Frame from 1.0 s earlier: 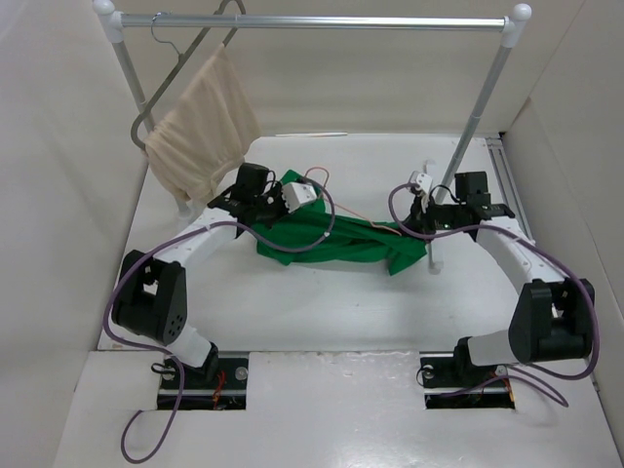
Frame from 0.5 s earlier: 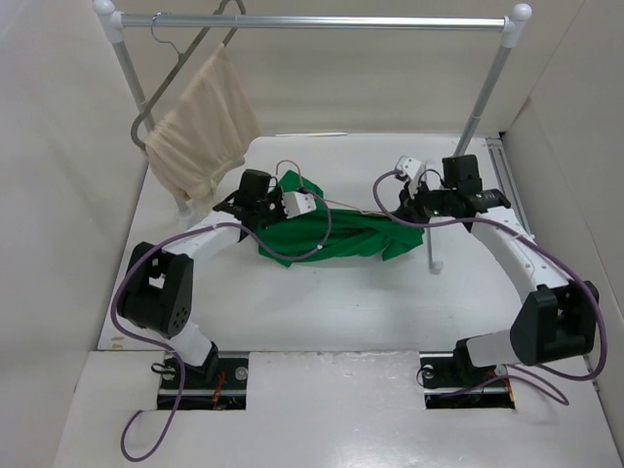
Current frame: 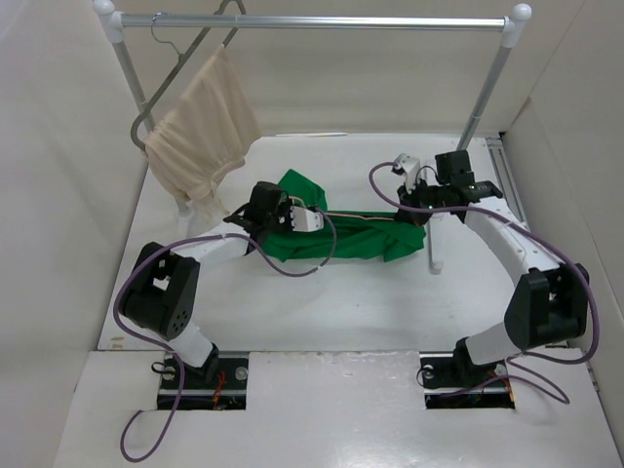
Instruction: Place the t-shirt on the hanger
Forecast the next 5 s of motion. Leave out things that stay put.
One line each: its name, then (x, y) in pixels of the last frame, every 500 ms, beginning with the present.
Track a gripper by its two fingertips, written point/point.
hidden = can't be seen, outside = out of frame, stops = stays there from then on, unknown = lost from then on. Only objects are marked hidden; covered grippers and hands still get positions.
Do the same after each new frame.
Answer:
green t-shirt: (333, 228) (330, 230) (320, 234) (320, 236) (320, 236) (323, 236) (348, 218) (396, 175) (426, 149) stops
pink wire hanger: (326, 214) (318, 213) (318, 209) (318, 214) (318, 211) (329, 205) (365, 166) (430, 97) (463, 66) (459, 72) (456, 77)
robot's left gripper: (279, 209)/(279, 211) (269, 202)/(269, 203) (277, 212)/(277, 214) (286, 227)/(286, 229) (288, 225)/(288, 226) (281, 211)/(282, 216) (278, 155)/(295, 184) (275, 143)/(297, 168) (284, 159)/(305, 183) (279, 175)/(301, 196) (269, 191)/(294, 213)
robot's right gripper: (398, 218)/(398, 218) (373, 226)/(373, 226) (362, 214)/(362, 212) (350, 216)/(357, 191) (327, 228)/(327, 226) (349, 220)/(349, 220) (378, 182)/(378, 182) (459, 126)/(459, 126) (474, 106)/(474, 106) (461, 122)/(508, 108) (405, 158)/(441, 125)

